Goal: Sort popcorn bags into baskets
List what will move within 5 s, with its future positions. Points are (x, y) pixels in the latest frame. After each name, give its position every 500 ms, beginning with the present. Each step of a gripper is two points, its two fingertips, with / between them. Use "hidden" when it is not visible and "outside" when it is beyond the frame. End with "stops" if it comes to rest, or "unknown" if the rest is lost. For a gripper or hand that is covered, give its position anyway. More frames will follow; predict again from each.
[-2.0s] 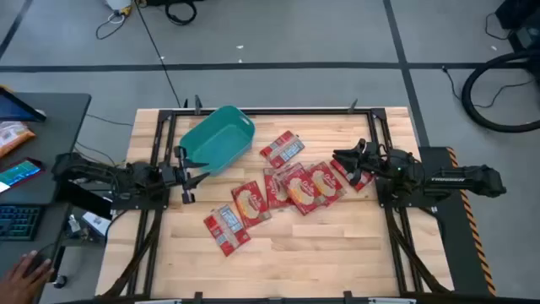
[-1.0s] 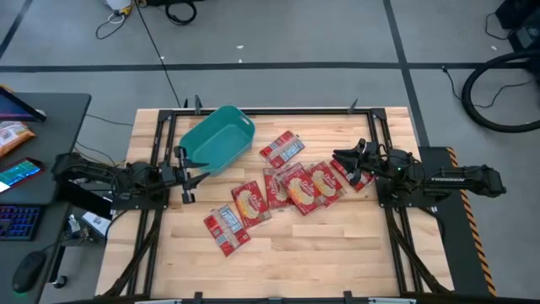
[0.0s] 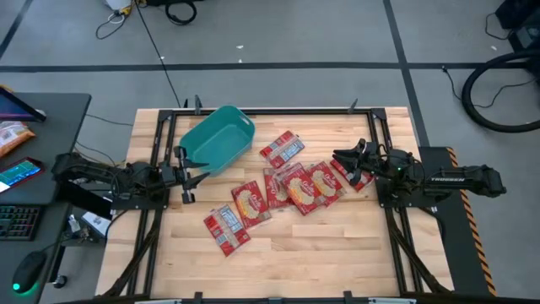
robot's left gripper: (209, 164)/(210, 172) (209, 164)/(210, 172) (209, 164)/(210, 172) (209, 165)/(209, 173) (209, 165)/(208, 172) (221, 182)/(220, 190) (229, 201)/(228, 209) (238, 205)/(237, 217) (260, 196)/(259, 206) (280, 190)/(279, 199) (292, 192)/(288, 199)

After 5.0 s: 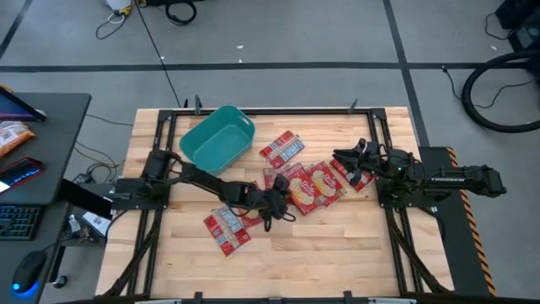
red popcorn bag: (301, 189) (301, 189) (303, 187) (291, 180) (281, 168) (272, 157) (255, 140) (241, 131) (226, 137) (219, 145) (216, 148)
red popcorn bag: (296, 186) (296, 186) (298, 185) (287, 182) (275, 176) (269, 169) (254, 164) (240, 173) stops
robot's left gripper: (292, 192)/(288, 199) (294, 188)/(290, 195) (292, 189)/(292, 190) (278, 178)/(278, 178) (266, 168)/(266, 169) (258, 163)/(259, 163) (241, 147)/(241, 147) (228, 141)/(228, 141) (215, 144)/(216, 145) (212, 150)/(219, 154) (242, 159)/(248, 166)

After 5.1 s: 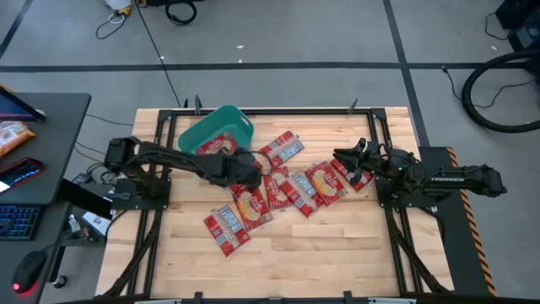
red popcorn bag: (240, 172) (240, 172) (238, 172) (236, 172) (245, 179) (247, 175) (240, 165) (221, 143) (213, 142) stops
robot's left gripper: (243, 162)/(250, 169) (250, 172)/(257, 178) (249, 173)/(255, 180) (247, 175)/(250, 178) (252, 175)/(253, 175) (250, 169)/(250, 169) (243, 157)/(243, 157) (232, 131)/(232, 131) (210, 126)/(210, 126) (217, 132)/(221, 137) (252, 141)/(256, 147)

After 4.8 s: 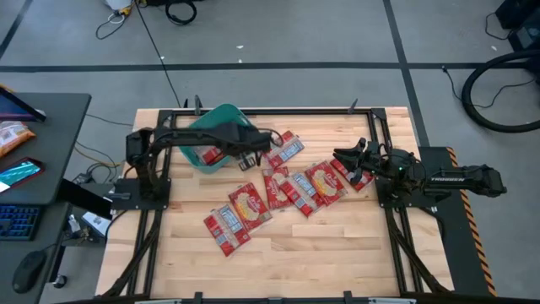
red popcorn bag: (282, 149) (282, 149) (281, 149) (281, 149) hidden hidden hidden hidden hidden (218, 139) (215, 139)
robot's left gripper: (237, 139)/(241, 147) (269, 142)/(273, 148) (291, 147)/(294, 153) (287, 146)/(293, 158) (283, 151)/(284, 155) (287, 146)/(287, 146) (286, 136)/(286, 136) (259, 128)/(259, 128) (229, 132)/(229, 132) (224, 138)/(224, 138) (223, 137)/(225, 142)

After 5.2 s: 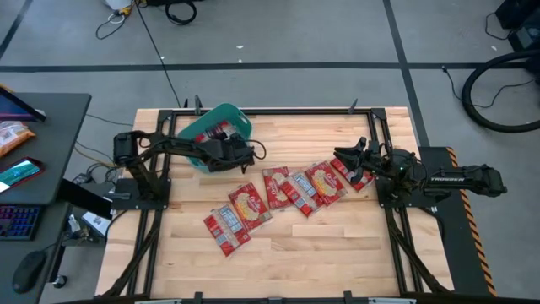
red popcorn bag: (227, 231) (227, 231) (227, 231) (227, 231) (227, 231) (227, 231) (227, 231) (227, 228) (227, 224) (226, 202) (226, 161)
robot's left gripper: (223, 134)/(227, 141) (233, 138)/(238, 145) (244, 164)/(246, 172) (244, 194)/(245, 203) (233, 221)/(232, 230) (218, 226)/(215, 235) (220, 234)/(217, 242) (222, 232)/(219, 238) (220, 233)/(220, 233) (222, 208)/(222, 208) (224, 163)/(224, 163)

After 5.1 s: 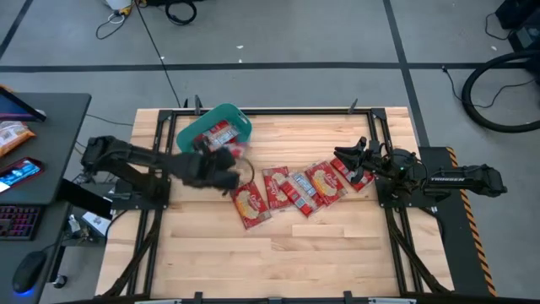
red popcorn bag: (226, 153) (216, 140) (214, 138) stops
red popcorn bag: (251, 204) (251, 204) (251, 204) (251, 204) (251, 204) (251, 204) (253, 204) (255, 195) (243, 167) (221, 140) (214, 139)
robot's left gripper: (222, 155)/(222, 155) (213, 134)/(213, 134) (218, 137)/(220, 140) (236, 165)/(236, 173) (243, 194)/(240, 202) (244, 201)/(237, 211) (244, 205)/(242, 207) (245, 202)/(245, 202) (235, 167)/(235, 167) (205, 144)/(205, 144) (206, 137)/(208, 139)

